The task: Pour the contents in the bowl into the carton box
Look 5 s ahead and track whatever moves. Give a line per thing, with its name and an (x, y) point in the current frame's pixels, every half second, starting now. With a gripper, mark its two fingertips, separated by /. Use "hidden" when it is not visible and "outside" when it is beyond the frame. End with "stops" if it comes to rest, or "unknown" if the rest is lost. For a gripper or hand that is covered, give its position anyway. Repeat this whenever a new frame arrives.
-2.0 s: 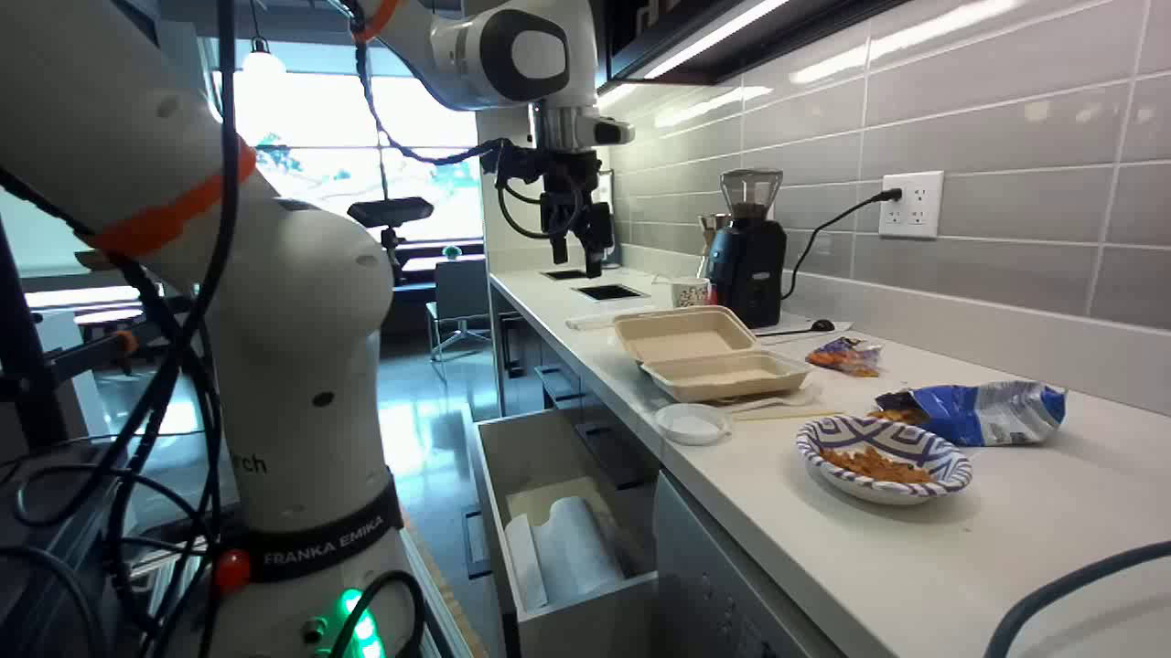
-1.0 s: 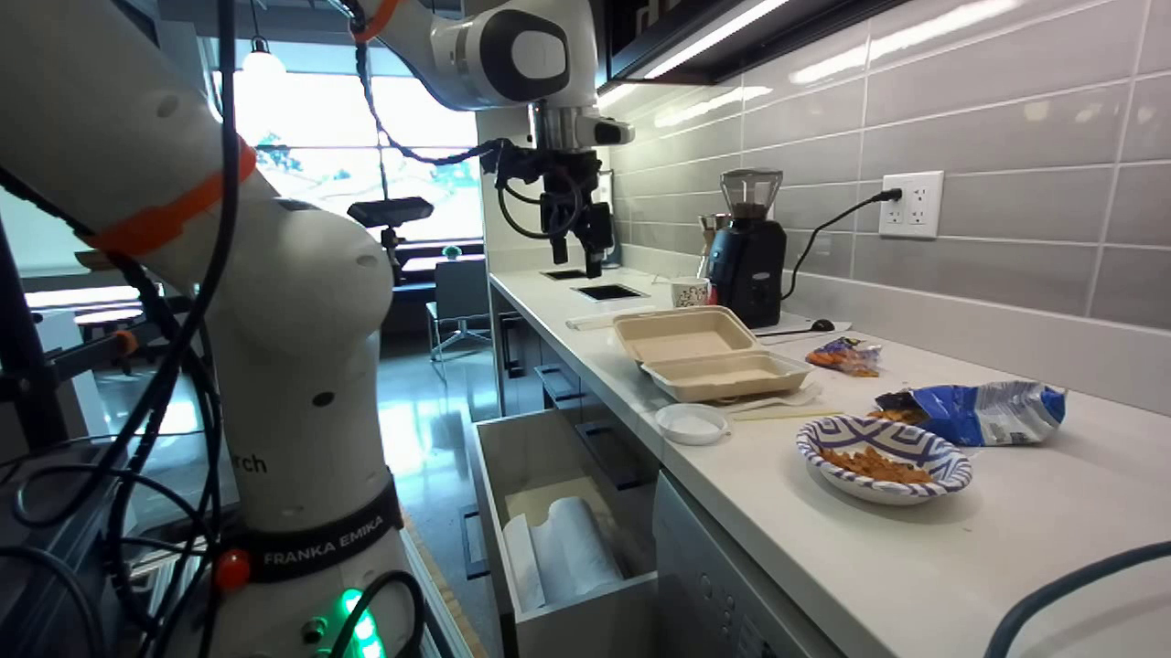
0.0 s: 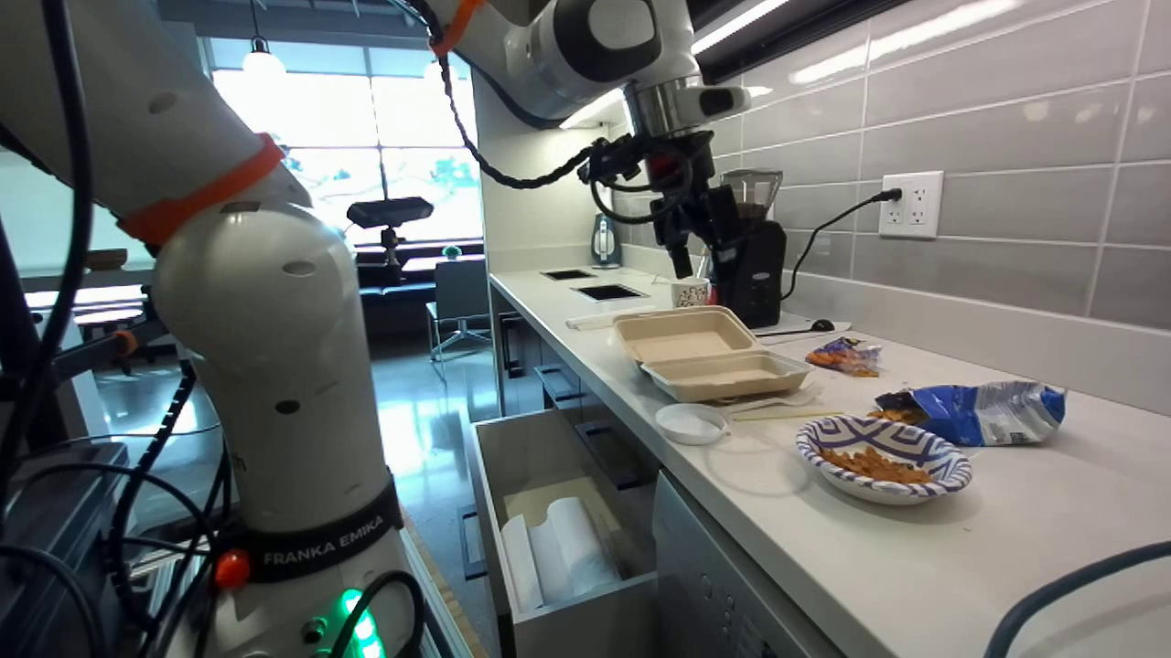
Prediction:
gripper: (727, 282)/(687, 278) (772, 302)/(716, 303) (777, 302)/(721, 303) (877, 331)/(801, 323) (930, 386)/(839, 367) (935, 418)/(846, 392) (964, 458)/(871, 422) (1020, 485)/(913, 440) (1035, 514)/(923, 463) (1009, 523)/(920, 479) (1001, 519)/(920, 479)

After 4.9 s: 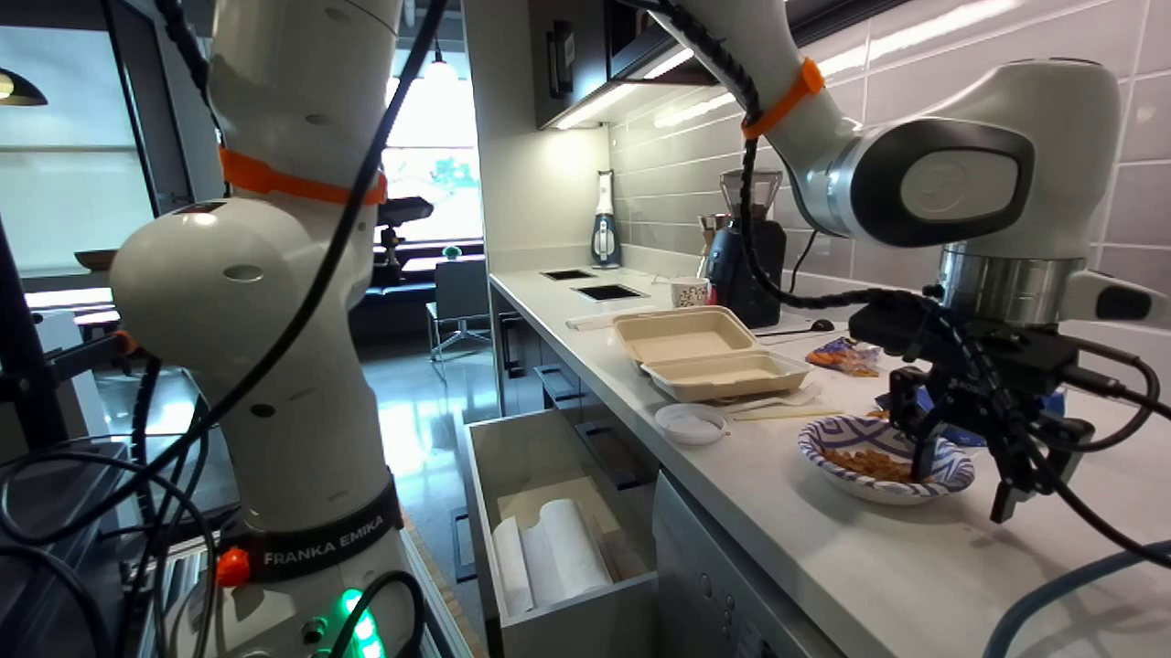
blue and white patterned bowl: (886, 459) (886, 459) (886, 459) (899, 459) (915, 454) (918, 451) (914, 451) stops
orange snack pieces: (878, 466) (878, 466) (878, 466) (891, 467) (905, 461) (908, 456) stops
gripper: (996, 519)/(924, 483) (998, 515)/(919, 476) (1009, 503)/(927, 462) (1009, 513)/(941, 477) (994, 502)/(969, 489) (981, 485)/(973, 480) (989, 496)/(962, 481) (1009, 514)/(939, 474) (1017, 500)/(975, 477) (999, 483)/(986, 476) (988, 476)/(976, 469)

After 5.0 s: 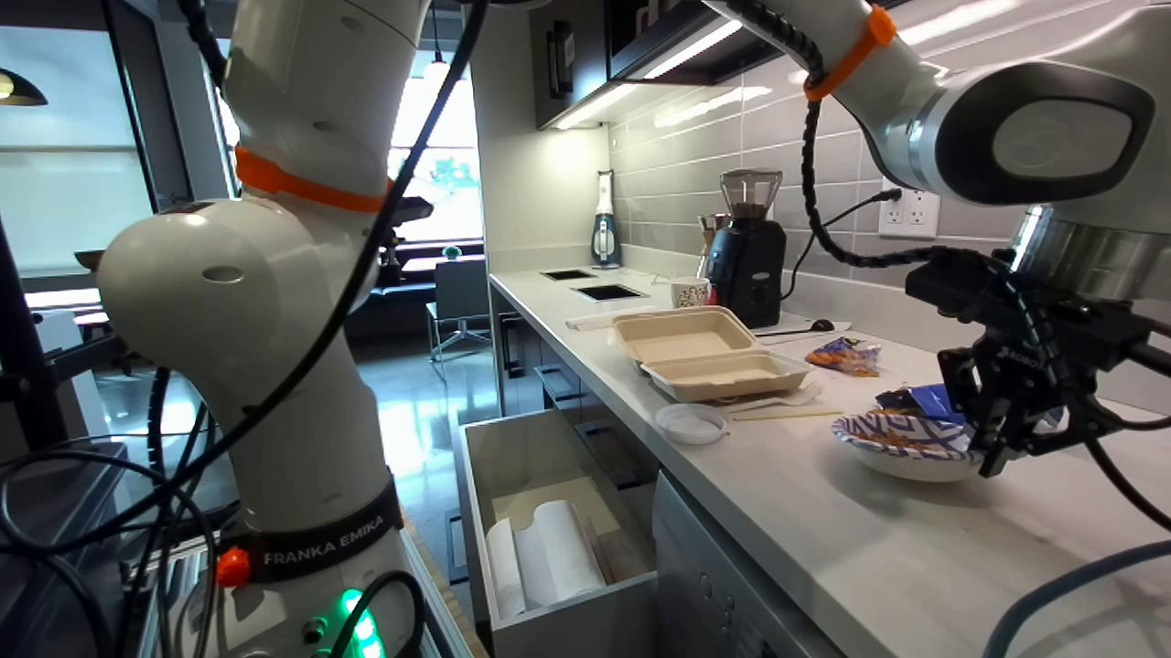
blue and white patterned bowl: (908, 446) (894, 443) (864, 427) (812, 393) (764, 354) (752, 347) (712, 343) (675, 323) (674, 311) (673, 300) (680, 290)
orange snack pieces: (902, 451) (889, 449) (861, 434) (810, 400) (763, 361) (750, 355) (712, 348) (675, 328) (674, 316) (673, 304) (680, 294)
gripper: (988, 476)/(976, 469) (966, 479)/(955, 471) (945, 458)/(934, 450) (884, 422)/(875, 415) (815, 366)/(808, 361) (814, 364)/(806, 358) (765, 355)/(758, 351) (725, 328)/(718, 325) (711, 303)/(704, 301) (714, 302)/(708, 299) (722, 288)/(716, 286)

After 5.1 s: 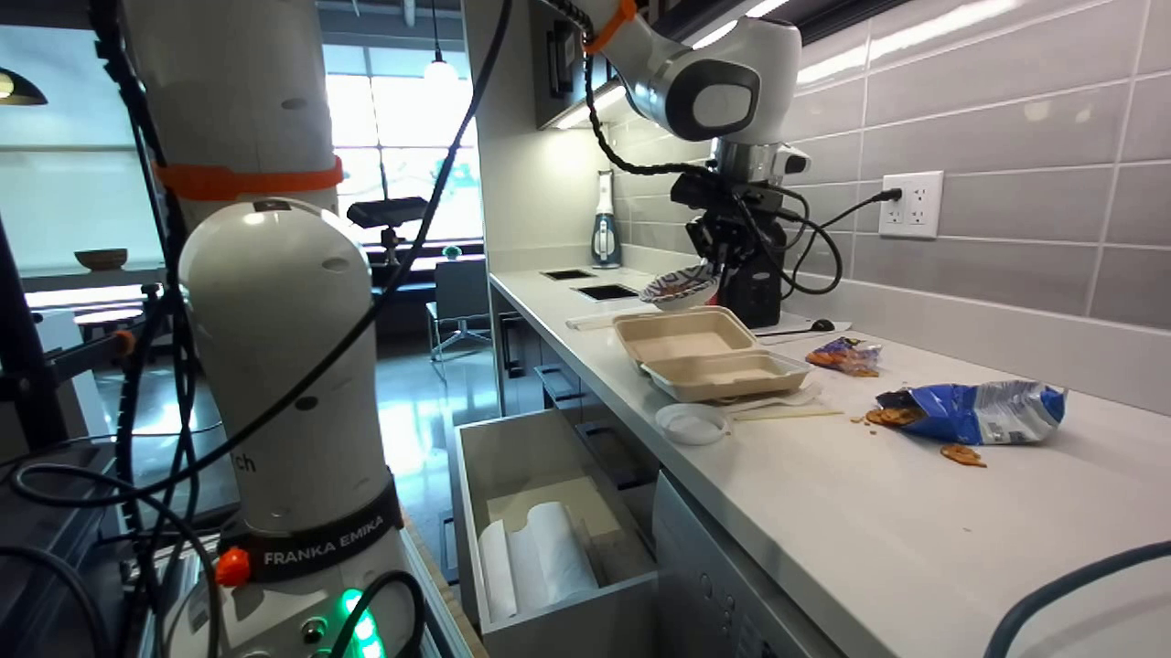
blue and white patterned bowl: (681, 289) (686, 280) (693, 275) (698, 271) (701, 265) (700, 264) (699, 263) (697, 259) (695, 256) stops
orange snack pieces: (681, 292) (684, 284) (691, 279) (696, 275) (699, 271) (697, 270) (695, 268) (694, 266) (693, 263) stops
gripper: (722, 286)/(716, 284) (725, 274)/(719, 273) (731, 264)/(725, 263) (737, 257)/(731, 257) (738, 249)/(732, 250) (737, 244)/(730, 245) (734, 246)/(728, 247) (733, 252)/(726, 253) (729, 235)/(723, 237) (726, 225)/(720, 227) (725, 220)/(719, 223)

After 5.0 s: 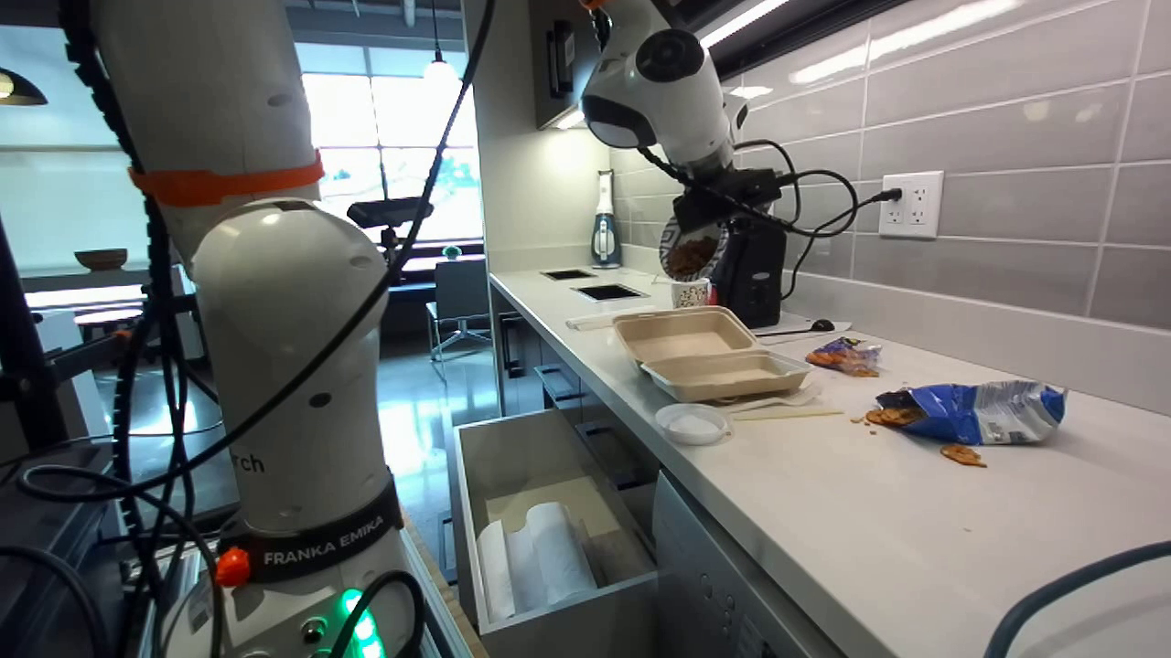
blue and white patterned bowl: (693, 247) (696, 245) (699, 243) (702, 236) (706, 229) (706, 224) (703, 218) (701, 206) (701, 190) stops
orange snack pieces: (692, 256) (693, 258) (695, 259) (697, 257) (700, 254) (700, 252) (698, 248) (697, 236) (697, 221) stops
gripper: (725, 220)/(719, 223) (727, 216)/(722, 219) (728, 215)/(722, 218) (730, 211)/(725, 214) (734, 197)/(729, 200) (734, 192)/(729, 195) (730, 191)/(724, 194) (729, 170)/(724, 174) (727, 151)/(722, 156) stops

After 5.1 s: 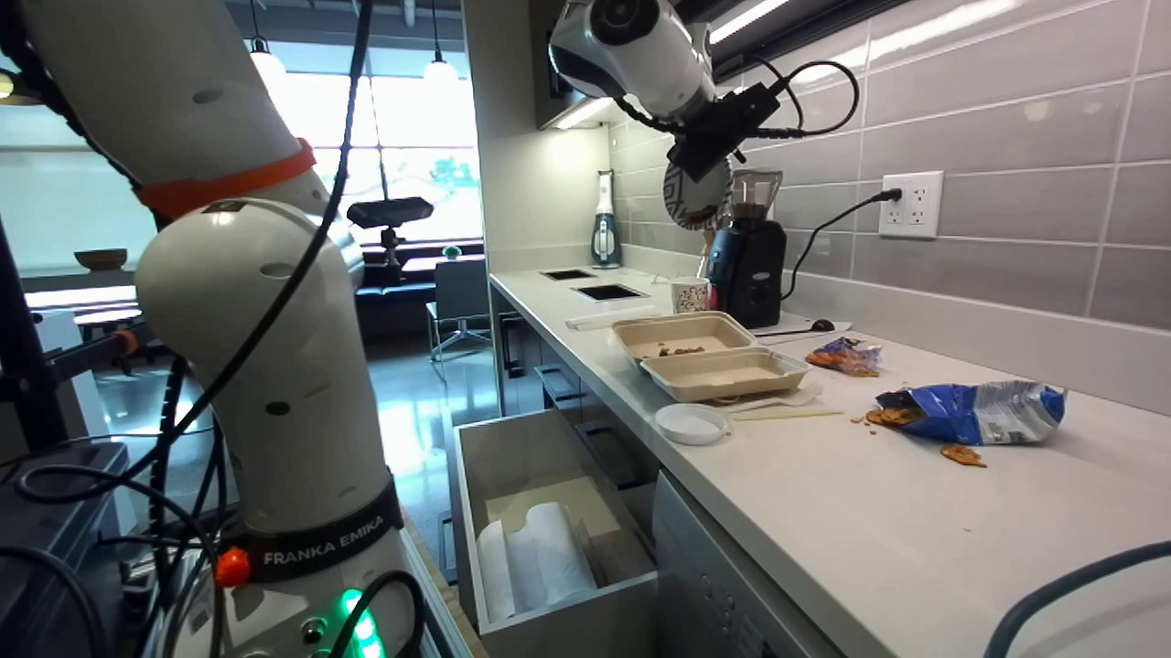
blue and white patterned bowl: (697, 188) (696, 169) (694, 155) (690, 150) (706, 175) (735, 222) (752, 230) (768, 235) (784, 242) (790, 262) (774, 272)
orange snack pieces: (693, 221) (690, 259) (682, 317) (677, 347) stops
gripper: (722, 153)/(717, 158) (721, 132)/(717, 137) (716, 119)/(712, 124) (711, 116)/(706, 121) (725, 138)/(721, 143) (754, 184)/(749, 189) (767, 201)/(762, 205) (768, 201)/(763, 205) (828, 207)/(822, 211) (836, 232)/(827, 234) (855, 255)/(845, 255)

